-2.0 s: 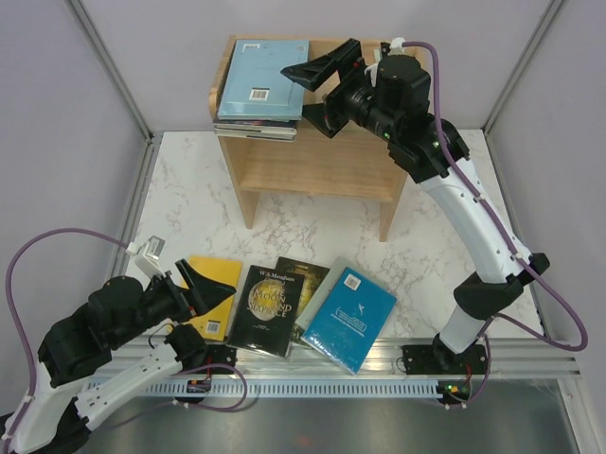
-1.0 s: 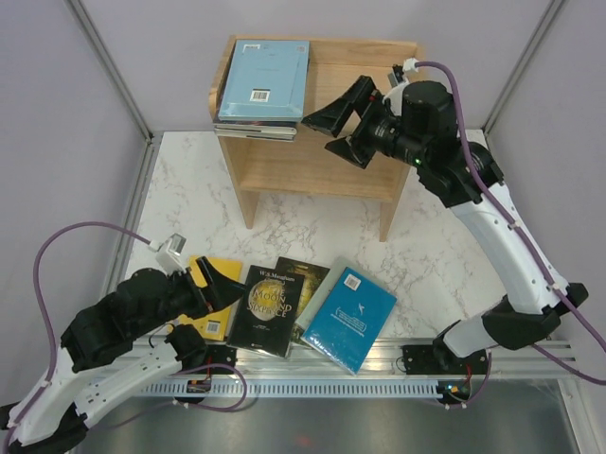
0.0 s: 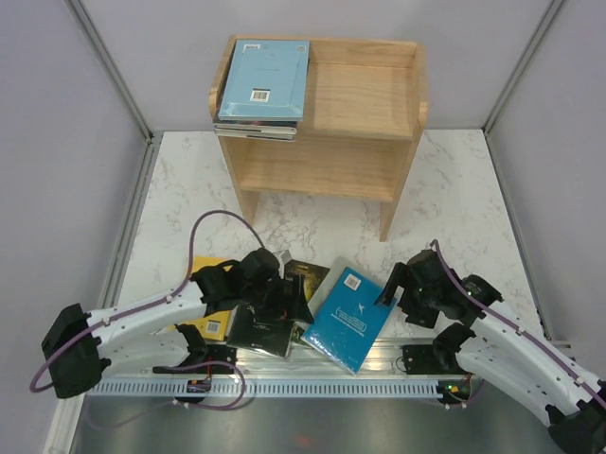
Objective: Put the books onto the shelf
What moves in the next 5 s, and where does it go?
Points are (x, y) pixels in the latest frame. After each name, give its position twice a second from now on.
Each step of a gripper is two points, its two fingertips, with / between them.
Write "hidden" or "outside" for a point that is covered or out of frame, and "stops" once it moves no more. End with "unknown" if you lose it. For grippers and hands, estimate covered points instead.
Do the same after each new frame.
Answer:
bright blue book: (348, 320) (349, 321) (348, 320) (348, 320) (347, 320) (326, 291) (305, 262) (307, 253) (306, 247) (307, 244) (310, 235)
robot's left gripper: (285, 323)/(312, 321) (311, 332)/(338, 335) (320, 345)/(343, 348) (320, 351)/(335, 350) (319, 347)/(327, 345) (333, 335)/(338, 333) (302, 295)/(305, 292) (304, 286)/(307, 282) (298, 284)/(302, 280) (297, 281)/(300, 278) (301, 274)/(303, 271)
robot's right gripper: (376, 304)/(404, 319) (374, 319)/(397, 338) (366, 320)/(382, 338) (367, 321)/(376, 330) (367, 321)/(373, 328) (367, 318)/(367, 318) (356, 283)/(365, 306) (330, 240)/(339, 263) (333, 238)/(342, 258) (328, 234)/(338, 254) (324, 237)/(326, 248)

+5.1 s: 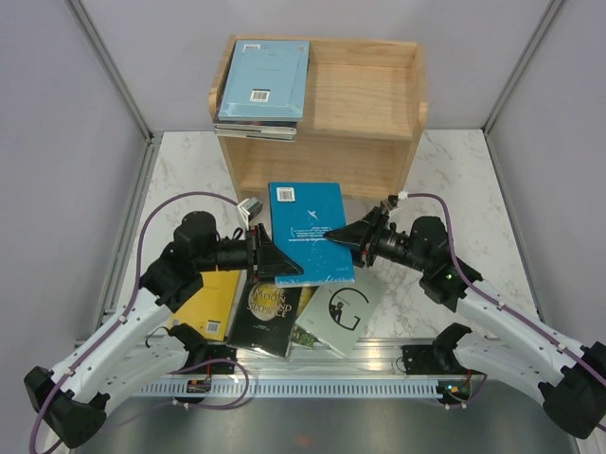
bright blue book: (311, 234) (312, 233) (318, 219) (308, 149) (283, 87) (273, 65) (271, 62) (281, 73) stops
robot's left gripper: (301, 273)/(303, 270) (301, 275)/(303, 272) (282, 273)/(294, 268) (257, 282)/(273, 279) (250, 286)/(265, 284) (246, 289)/(262, 286) (248, 285)/(265, 281) stops
robot's right gripper: (325, 236)/(326, 246) (326, 236)/(327, 243) (333, 218)/(336, 223) (330, 145)/(332, 151) (301, 84)/(304, 92) (291, 59)/(293, 68) (289, 60)/(291, 69) (298, 56)/(308, 85) (311, 78)/(322, 99) (328, 76)/(335, 93) (327, 80)/(328, 82)

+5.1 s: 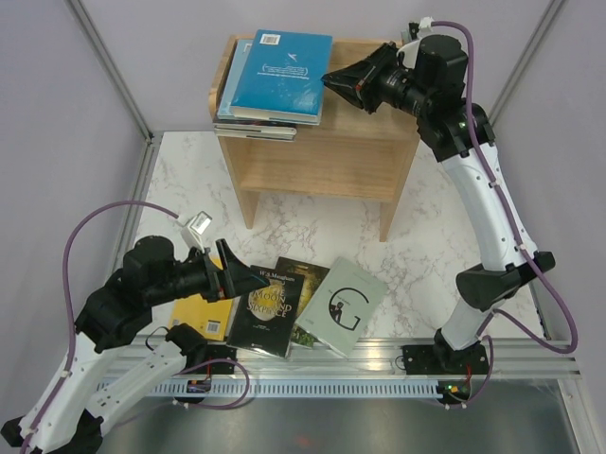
bright blue book: (281, 76) (268, 71) (263, 69) stops
pale green book with letter G: (342, 306) (342, 306) (342, 306) (342, 306) (342, 306) (342, 306) (343, 307) (344, 307) (343, 311) (337, 301) (322, 274)
robot's left gripper: (250, 284)/(269, 279) (251, 283)/(271, 279) (253, 282)/(273, 278) (255, 281)/(276, 277) (265, 277)/(288, 275) (289, 285)/(313, 285) (308, 289)/(332, 292) (319, 295)/(342, 298) (333, 304)/(347, 304) (329, 306)/(333, 305) (312, 268)/(315, 266)
robot's right gripper: (325, 78)/(326, 80) (309, 76)/(310, 77) (304, 70)/(304, 72) (368, 35)/(370, 54) (404, 137)/(415, 151) (381, 279)/(400, 298) (377, 306)/(394, 327) (373, 292)/(387, 314) (360, 295)/(373, 314) (364, 287)/(381, 307) (356, 264)/(367, 282)

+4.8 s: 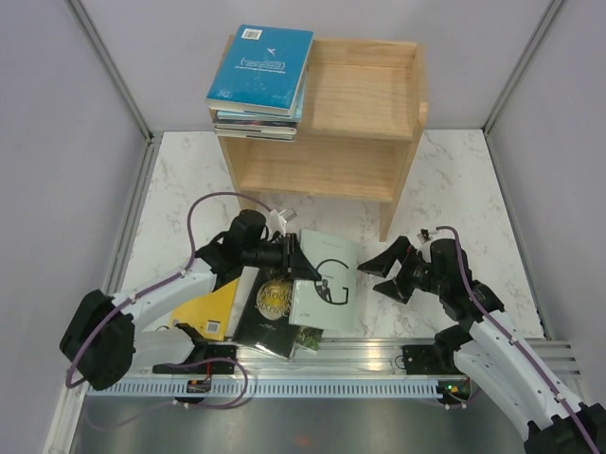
pale green book with letter G: (325, 280) (317, 263) (309, 243) (307, 238) (304, 234) (291, 235) (276, 220) (281, 197) (283, 174) (272, 158) (275, 161)
robot's left gripper: (317, 278)/(320, 277) (310, 256)/(313, 253) (300, 240)/(302, 237) (296, 236)/(298, 233) (298, 230)/(299, 227) (279, 241)/(292, 229) (241, 252)/(265, 242) (217, 268)/(245, 260) stops
robot's right gripper: (359, 268)/(373, 287) (342, 256)/(350, 272) (340, 255)/(345, 269) (335, 255)/(339, 267) (324, 258)/(324, 261) (314, 251)/(315, 254) (296, 231)/(298, 234) (300, 209)/(303, 213) (294, 183)/(297, 187) (283, 162)/(290, 174) (297, 165)/(311, 185)

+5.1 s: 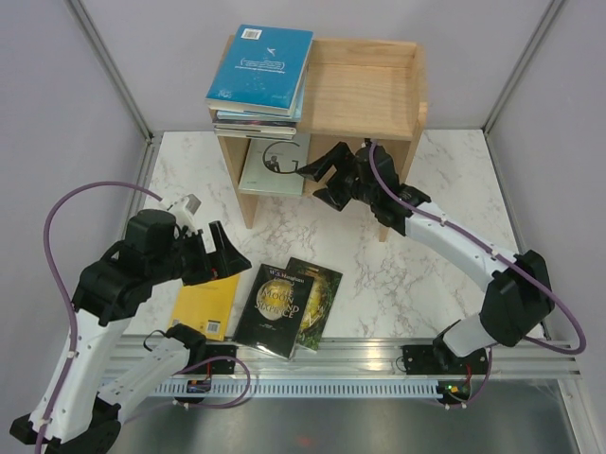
black book with gold moon: (274, 311) (274, 311) (274, 311) (274, 311) (275, 310) (276, 307) (278, 306) (292, 307) (305, 309) stops
robot's left gripper: (221, 270)/(249, 262) (233, 291)/(261, 283) (246, 298)/(273, 287) (247, 301)/(274, 289) (255, 299)/(273, 290) (262, 292)/(274, 286) (276, 286)/(282, 282) (280, 264)/(280, 264) (280, 253)/(280, 253) (271, 297)/(277, 292) (274, 301)/(280, 297)
robot's right gripper: (301, 171)/(317, 191) (302, 231)/(322, 242) (304, 299)/(326, 308) (297, 301)/(318, 310) (295, 302)/(310, 309) (302, 306)/(308, 310) (297, 308)/(300, 310) (297, 276)/(320, 283) (308, 272)/(330, 279) (338, 312)/(360, 324) (320, 303)/(333, 315)

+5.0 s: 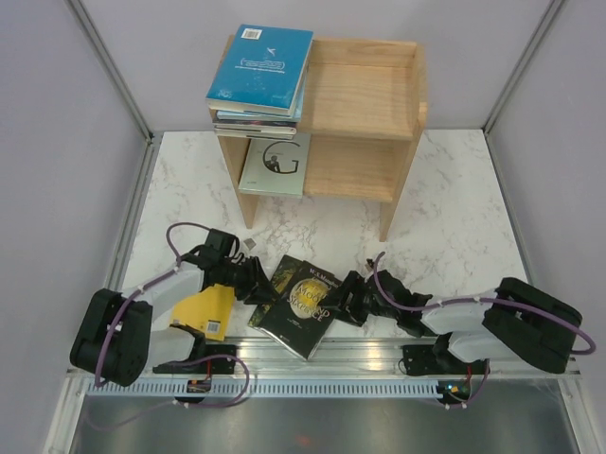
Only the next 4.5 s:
black book with gold moon: (305, 309) (302, 306) (322, 304) (317, 295) (312, 293) (306, 292) (300, 290) (287, 280) (286, 276) (288, 253)
robot's left gripper: (274, 302)/(280, 298) (279, 301)/(283, 297) (277, 282)/(288, 273) (280, 279)/(290, 270) (282, 284)/(289, 276) (277, 284)/(287, 276) (274, 281)/(285, 274) (287, 274)/(287, 271) (285, 271)/(285, 269) (286, 249)/(287, 246)
robot's right gripper: (320, 304)/(331, 314) (325, 302)/(326, 302) (343, 300)/(344, 300) (339, 288)/(340, 288) (332, 286)/(333, 287) (327, 282)/(328, 283) (324, 282)/(325, 283) (314, 273)/(314, 273) (310, 267)/(317, 275) (297, 282)/(304, 291)

